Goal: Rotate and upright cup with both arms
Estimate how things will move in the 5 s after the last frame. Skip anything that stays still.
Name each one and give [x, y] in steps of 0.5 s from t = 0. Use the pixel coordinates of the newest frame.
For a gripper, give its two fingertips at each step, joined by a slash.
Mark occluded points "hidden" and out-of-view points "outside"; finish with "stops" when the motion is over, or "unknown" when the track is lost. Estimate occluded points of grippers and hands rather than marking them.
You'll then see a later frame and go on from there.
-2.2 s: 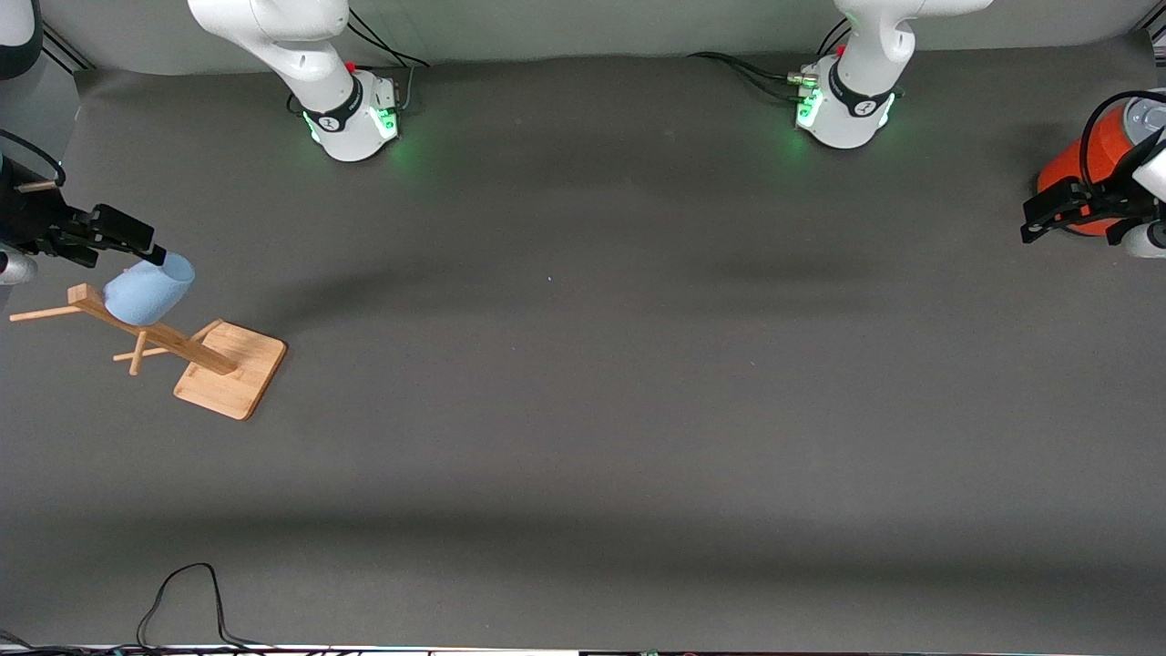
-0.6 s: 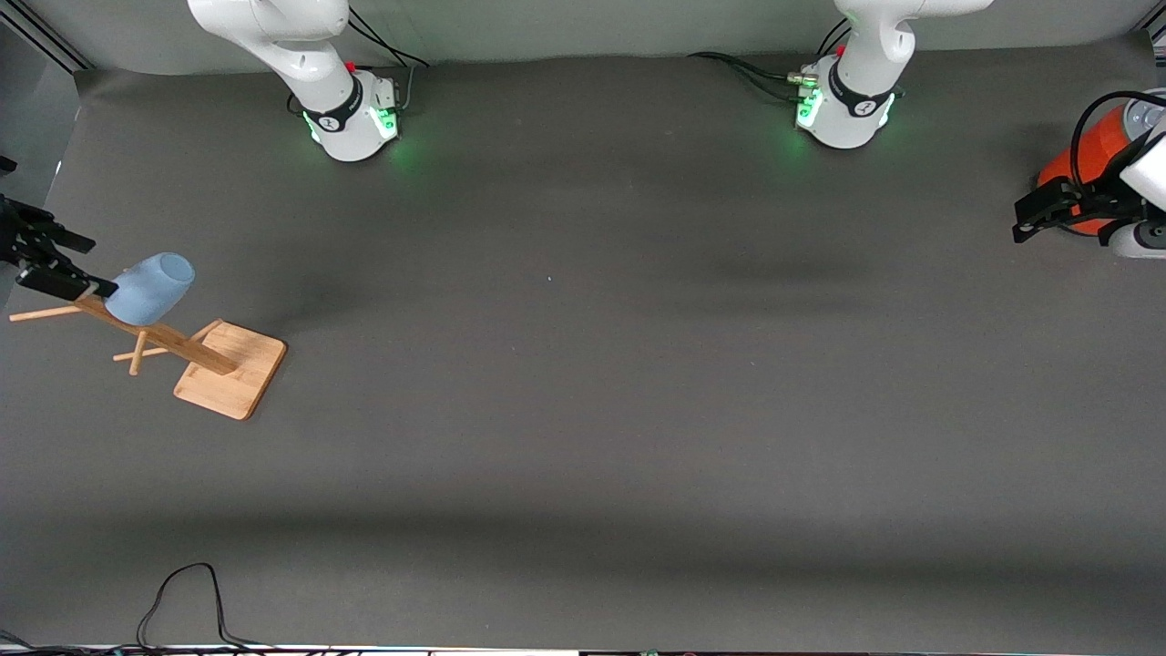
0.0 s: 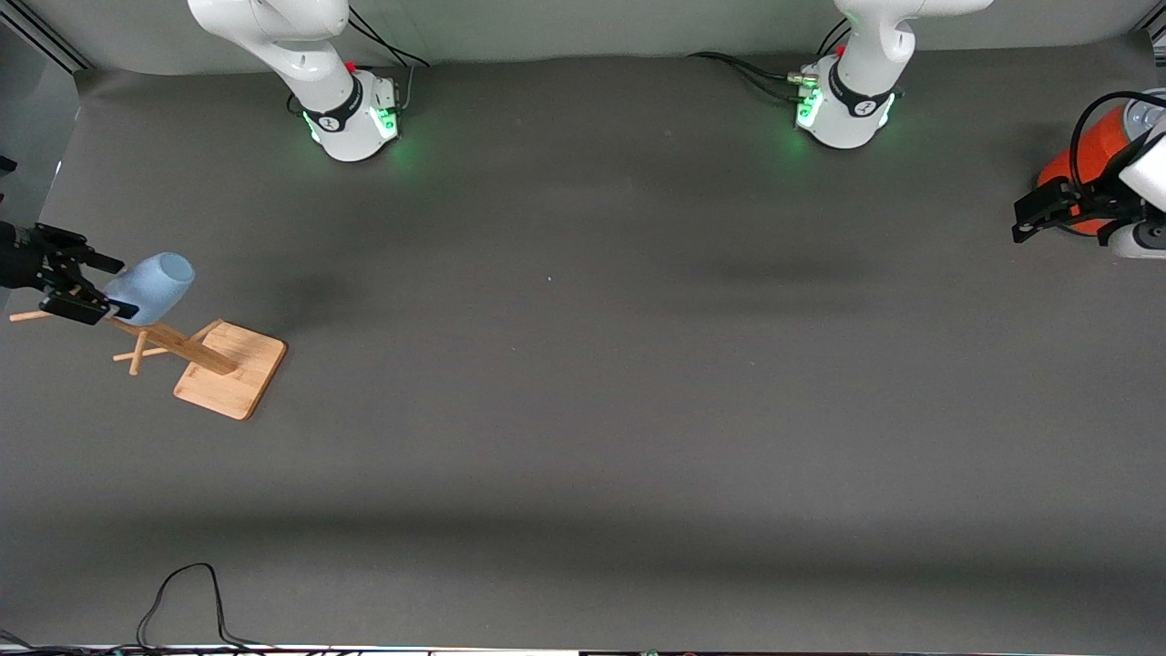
light blue cup: [149, 288] [152, 290] [150, 284] [162, 277] [264, 281] [409, 290] [523, 294] [588, 296] [598, 303] [593, 311] [590, 317]
robot's left gripper: [1019, 236]/[1098, 238] [1018, 236]/[1098, 238] [1018, 236]/[1097, 238] [1017, 236]/[1096, 238] [1015, 235]/[1094, 239] [1014, 235]/[1093, 239] [1012, 235]/[1091, 239] [1011, 235]/[1090, 239] [1011, 235]/[1090, 239] [1010, 235]/[1089, 239] [975, 244]/[1052, 252]
robot's right gripper: [122, 270]/[136, 312] [145, 272]/[158, 314] [148, 274]/[158, 310] [148, 260]/[155, 299] [247, 263]/[259, 306] [407, 274]/[425, 316] [517, 282]/[534, 321] [578, 280]/[594, 315] [591, 287]/[605, 322] [572, 303]/[592, 345] [434, 331]/[476, 369]

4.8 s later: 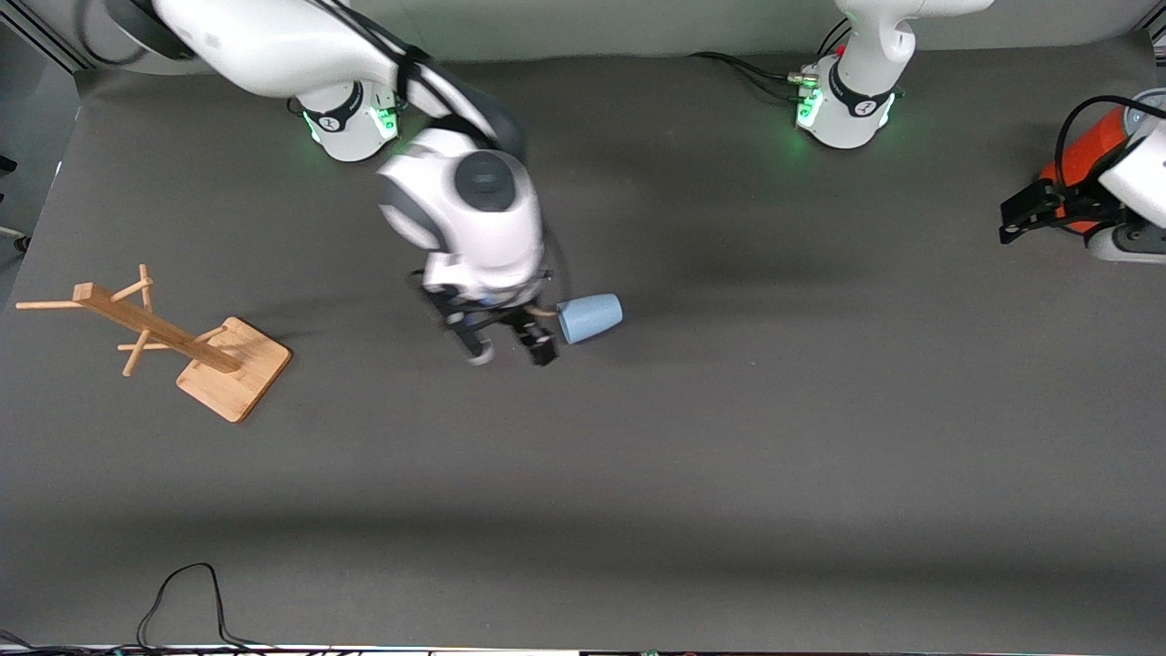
robot's left gripper: [1005, 236]/[1084, 241] [880, 281]/[955, 293] [676, 330]/[741, 336] [559, 339]/[608, 348] [566, 348]/[605, 361] [593, 345]/[613, 356] [588, 336]/[601, 344] [545, 330]/[588, 345] [551, 312]/[588, 329] [582, 317]/[592, 323] [586, 319]/[592, 323]
robot's right gripper: [504, 318]/[538, 359] [320, 341]/[373, 370] [128, 303]/[192, 313] [102, 291]/[163, 293] [127, 290]/[189, 289] [124, 298]/[187, 295] [116, 318]/[179, 316] [130, 322]/[194, 318] stops

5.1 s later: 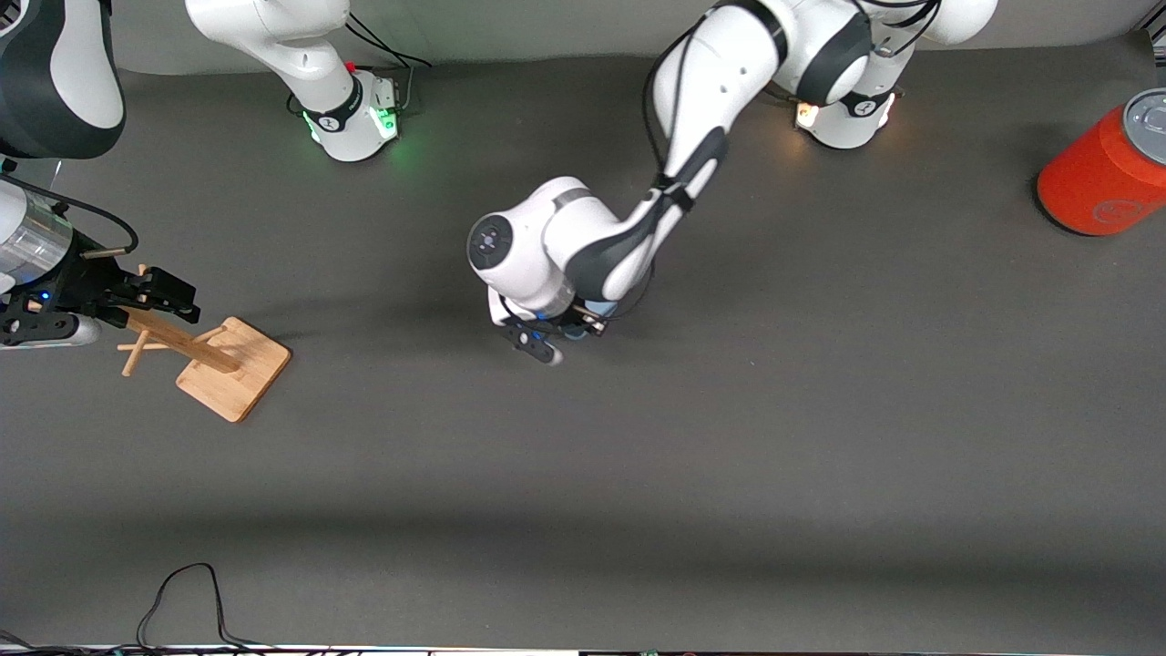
light blue cup: [587, 317] [610, 362] [612, 361] [619, 335] [620, 330] stops
robot's left gripper: [588, 325]/[593, 328] [625, 361]/[630, 363] [628, 368]/[634, 370] [631, 345]/[636, 347] [616, 337]/[649, 347] [629, 318]/[684, 327] [800, 322]/[871, 322] [966, 297]/[1043, 291] [1031, 273]/[1105, 265] [1016, 272]/[1091, 266] [1018, 273]/[1093, 266]

